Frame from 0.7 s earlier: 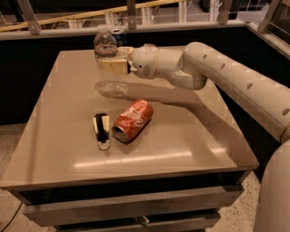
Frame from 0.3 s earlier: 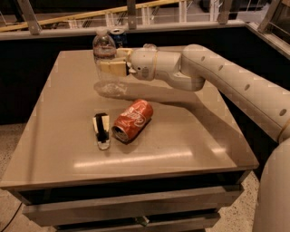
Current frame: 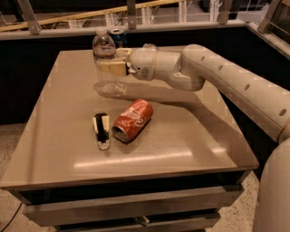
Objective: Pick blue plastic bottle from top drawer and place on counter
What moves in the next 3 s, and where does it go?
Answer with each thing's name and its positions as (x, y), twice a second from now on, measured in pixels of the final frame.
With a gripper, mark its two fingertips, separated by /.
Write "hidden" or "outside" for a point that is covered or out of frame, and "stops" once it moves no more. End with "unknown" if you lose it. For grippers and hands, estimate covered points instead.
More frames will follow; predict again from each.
clear plastic water bottle: (106, 63) (107, 66) (106, 67) (106, 68) (105, 69) stops
robot gripper: (100, 66)/(103, 56) (101, 70)/(104, 58) (101, 71)/(104, 60) (100, 72)/(103, 61) (99, 73)/(102, 63) (99, 75)/(102, 62) (99, 78)/(102, 61)

